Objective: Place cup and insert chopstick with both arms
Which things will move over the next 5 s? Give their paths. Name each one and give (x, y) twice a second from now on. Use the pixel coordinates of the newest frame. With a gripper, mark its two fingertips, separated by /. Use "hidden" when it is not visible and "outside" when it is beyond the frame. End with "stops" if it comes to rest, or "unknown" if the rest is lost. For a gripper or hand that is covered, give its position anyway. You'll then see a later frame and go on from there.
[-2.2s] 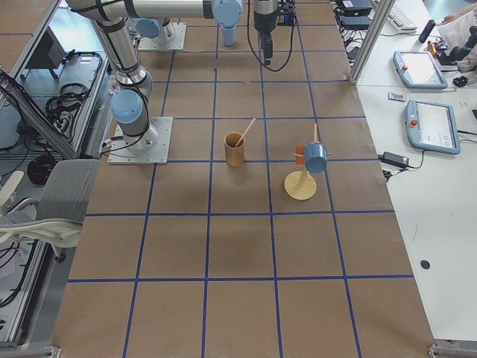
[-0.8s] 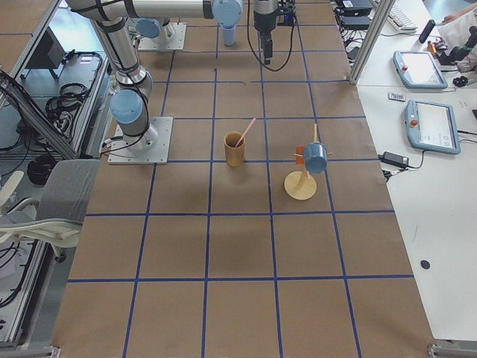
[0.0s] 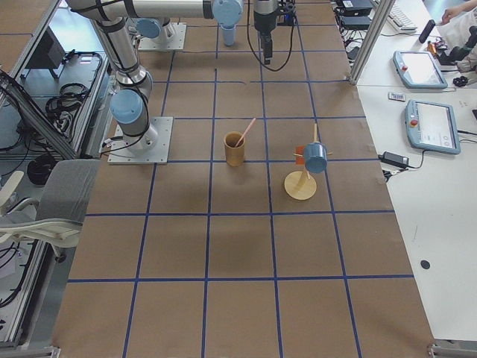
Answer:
robot's right gripper: (264, 49)/(267, 63) (264, 49)/(267, 63) (264, 48)/(267, 63) (264, 48)/(267, 63) (265, 47)/(268, 62) (264, 48)/(268, 63) (264, 49)/(268, 64) (265, 48)/(269, 63) (254, 50)/(258, 65) (250, 62)/(261, 75) (250, 93)/(263, 107)

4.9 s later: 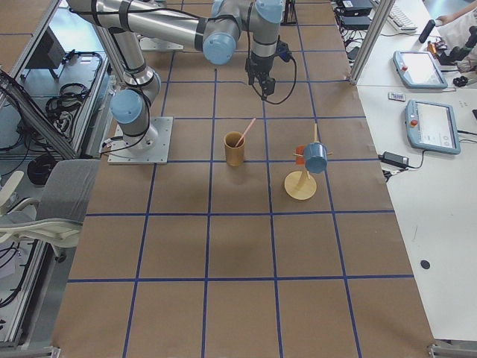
pink chopstick: (243, 137) (243, 137) (243, 137) (242, 138) (242, 138) (242, 134) (244, 129) (247, 121) (253, 107) (260, 93) (267, 83)
light blue cup: hidden hidden (228, 34) (228, 34) (228, 34) hidden hidden hidden hidden (242, 58) (246, 66)
robot's left gripper: outside outside outside outside outside (237, 8)/(238, 18) (229, 26)/(228, 35) (230, 31)/(230, 33) (241, 32)/(241, 33) (242, 56)/(242, 57) (244, 68)/(244, 69)
robot's right gripper: (251, 84)/(263, 98) (247, 109)/(261, 123) (248, 117)/(262, 131) (249, 120)/(259, 130) (249, 123)/(253, 127) (252, 123)/(254, 125) (255, 118)/(256, 120) (260, 102)/(261, 104) (266, 87)/(267, 88) (274, 70)/(275, 72) (284, 59)/(285, 61)

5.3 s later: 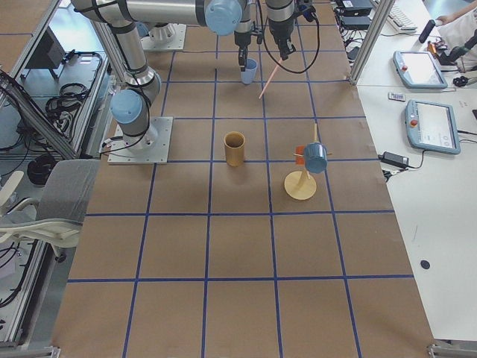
pink chopstick: (271, 77) (266, 66) (261, 56) (256, 49) (253, 47) (250, 45) (250, 50) (251, 54) (253, 59) (255, 60) (256, 61)
robot's left gripper: (245, 65)/(244, 69) (245, 33)/(243, 44) (239, 4)/(237, 14) outside outside stops
robot's right gripper: (284, 57)/(285, 58) (282, 52)/(283, 54) (274, 37)/(275, 39) (267, 30)/(268, 31) (258, 25)/(258, 27) (256, 26)/(257, 28) (259, 30)/(259, 31) (260, 36)/(260, 38) (260, 40)/(261, 41) (258, 41)/(259, 46) (261, 36)/(264, 44)

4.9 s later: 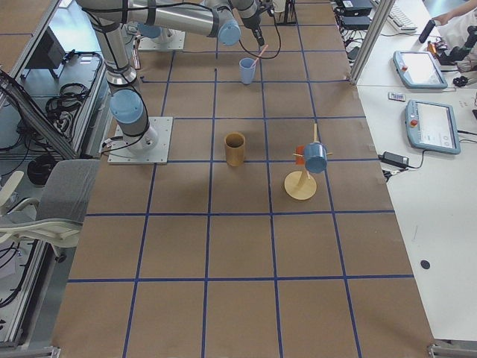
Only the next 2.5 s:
robot's right gripper: (259, 38)/(262, 45) (263, 34)/(267, 43) (267, 40)/(270, 50) (261, 31)/(268, 45) (253, 33)/(259, 49) (257, 36)/(263, 51)

